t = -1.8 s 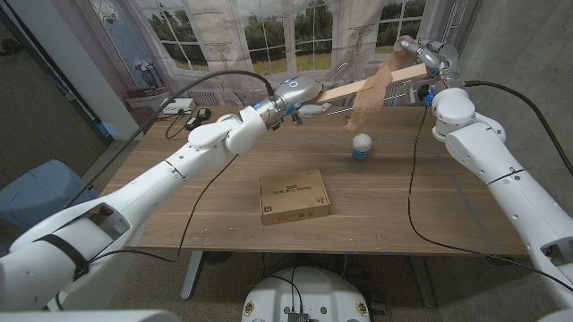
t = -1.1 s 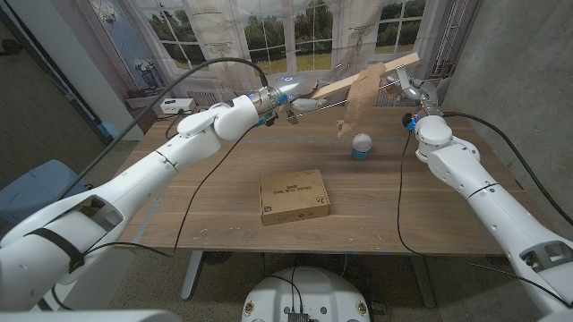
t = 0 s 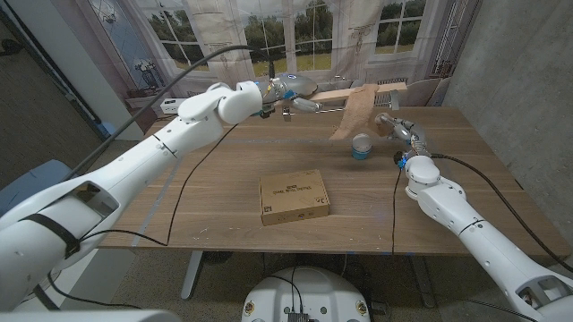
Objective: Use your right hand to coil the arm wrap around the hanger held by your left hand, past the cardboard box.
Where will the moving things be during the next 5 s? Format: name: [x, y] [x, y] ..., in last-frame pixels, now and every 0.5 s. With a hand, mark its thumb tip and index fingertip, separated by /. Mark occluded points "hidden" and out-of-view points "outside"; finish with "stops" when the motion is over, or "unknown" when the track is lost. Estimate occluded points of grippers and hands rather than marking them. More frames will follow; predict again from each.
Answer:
beige arm wrap: [362, 113] [362, 114] [364, 117] [366, 121] [370, 124] [373, 128] [375, 132] [376, 130] [378, 127] [382, 120] [387, 113]
right hand: [381, 116]/[388, 121] [379, 129]/[388, 133] [380, 141]/[390, 143] [382, 152]/[392, 152] [386, 165]/[395, 165] [390, 170]/[400, 170] [393, 165]/[406, 164] [387, 161]/[401, 154] [382, 152]/[400, 140] [384, 137]/[404, 121] [386, 122]/[408, 102]

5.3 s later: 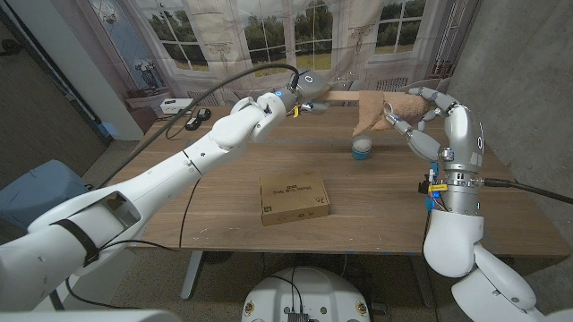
wooden clip hanger: [349, 98] [347, 102] [351, 106] [350, 105] [348, 105] [350, 102] [351, 102] [354, 107] [358, 115] [358, 96] [357, 77]
beige arm wrap: [389, 109] [379, 90] [368, 74] [366, 74] [364, 73] [372, 77] [380, 84] [382, 85] [384, 86] [378, 77] [372, 69]
left hand: [328, 106]/[330, 91] [327, 111]/[330, 96] [327, 115]/[331, 98] [326, 112]/[333, 92] [326, 109]/[335, 87] [322, 109]/[332, 84] [321, 110]/[329, 85] [322, 115]/[332, 91] [324, 121]/[335, 98] [321, 106]/[327, 81] [319, 91]/[320, 65]
right hand: [387, 113]/[410, 90] [372, 88]/[393, 59] [355, 63]/[375, 34] [355, 56]/[372, 29] [354, 50]/[370, 24] [367, 47]/[381, 25] [381, 42]/[397, 23] [382, 36]/[398, 18] [386, 30]/[400, 13] [390, 44]/[402, 30] [395, 59]/[405, 47]

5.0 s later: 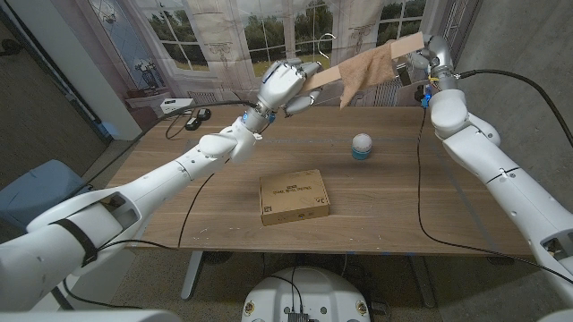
wooden clip hanger: [357, 77] [345, 57] [341, 58] [338, 64] [337, 68] [340, 71] [343, 74] [342, 75] [341, 76] [339, 80] [339, 85]
beige arm wrap: [372, 69] [366, 52] [366, 56] [366, 66] [366, 74] [368, 82] [374, 89] [383, 94] [389, 97] [383, 97] [379, 97]
left hand: [319, 91]/[320, 65] [314, 79]/[311, 55] [315, 77]/[311, 55] [316, 79]/[312, 58] [315, 82]/[312, 61] [316, 84]/[314, 63] [317, 86]/[315, 65] [317, 86]/[316, 67] [317, 88]/[316, 68] [318, 92]/[317, 74] [319, 96]/[319, 79]
right hand: [395, 59]/[405, 47] [383, 73]/[396, 62] [382, 95]/[392, 84] [382, 112]/[390, 101] [382, 124]/[389, 112] [384, 133]/[390, 121] [392, 137]/[403, 125] [407, 136]/[426, 127] [418, 132]/[444, 125] [401, 122]/[428, 111] [388, 112]/[416, 97]

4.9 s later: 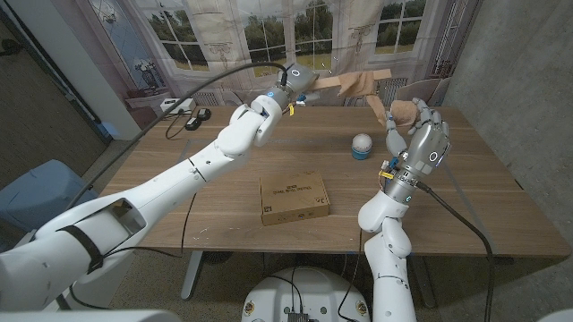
wooden clip hanger: [338, 83] [343, 92] [347, 99] [351, 106] [355, 112] [356, 113] [357, 114] [357, 115] [361, 115] [364, 109] [368, 101]
left hand: [319, 95]/[318, 78] [321, 102]/[322, 86] [323, 107]/[326, 90] [326, 110]/[331, 91] [329, 113]/[336, 92] [331, 112]/[340, 92] [330, 113]/[340, 92] [328, 115]/[338, 92] [327, 113]/[338, 91] [326, 110]/[339, 88] [328, 107]/[339, 82]
right hand: [389, 115]/[415, 100] [388, 102]/[416, 85] [385, 89]/[413, 70] [380, 77]/[408, 55] [375, 65]/[403, 39] [374, 54]/[402, 27] [376, 49]/[402, 22] [381, 49]/[401, 22] [377, 66]/[391, 47] [379, 81]/[389, 69] [388, 97]/[394, 90]

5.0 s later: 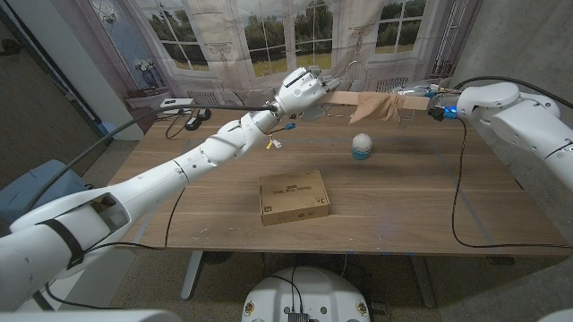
wooden clip hanger: [368, 101] [368, 96] [367, 91] [367, 89] [366, 89] [366, 89] [365, 89] [364, 88] [362, 86] [356, 86] [347, 90]
beige arm wrap: [378, 106] [378, 102] [379, 99] [379, 98] [378, 98] [378, 98] [377, 98] [375, 100] [370, 104] [369, 103] [362, 102]
left hand: [328, 107]/[339, 82] [328, 102]/[338, 77] [329, 98]/[336, 71] [329, 95]/[335, 69] [329, 95]/[335, 68] [328, 94]/[334, 67] [327, 93]/[334, 67] [326, 93]/[332, 66] [324, 92]/[329, 66] [322, 94]/[325, 69] [319, 100]/[320, 80]
right hand: [388, 97]/[394, 90] [384, 104]/[393, 98] [380, 112]/[392, 105] [380, 116]/[394, 109] [382, 119]/[396, 110] [383, 121]/[398, 111] [385, 123]/[400, 111] [383, 126]/[400, 109] [380, 130]/[405, 103] [402, 117]/[432, 95] [462, 89]/[486, 75]

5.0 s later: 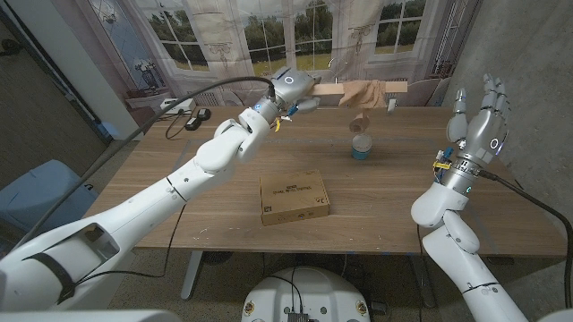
wooden clip hanger: [347, 90] [342, 101] [338, 114] [328, 125] [322, 139] [318, 152] [316, 162] [312, 171] [310, 177] stops
beige arm wrap: [362, 102] [361, 123] [359, 131] [352, 141] [346, 152] [340, 163] [340, 170] [338, 174] [336, 180] stops
left hand: [319, 100]/[320, 80] [318, 112]/[317, 93] [316, 123]/[313, 106] [310, 133]/[307, 118] [306, 143]/[304, 131] [302, 153]/[300, 141] [302, 161]/[299, 149] [300, 167]/[299, 157] [296, 175]/[298, 163] [295, 174]/[300, 161] [294, 172]/[302, 159]
right hand: [462, 89]/[486, 75] [483, 72]/[520, 52] [488, 60]/[524, 37] [486, 51]/[515, 30] [487, 49]/[514, 27] [488, 50]/[513, 28] [489, 51]/[515, 29] [491, 52]/[517, 30] stops

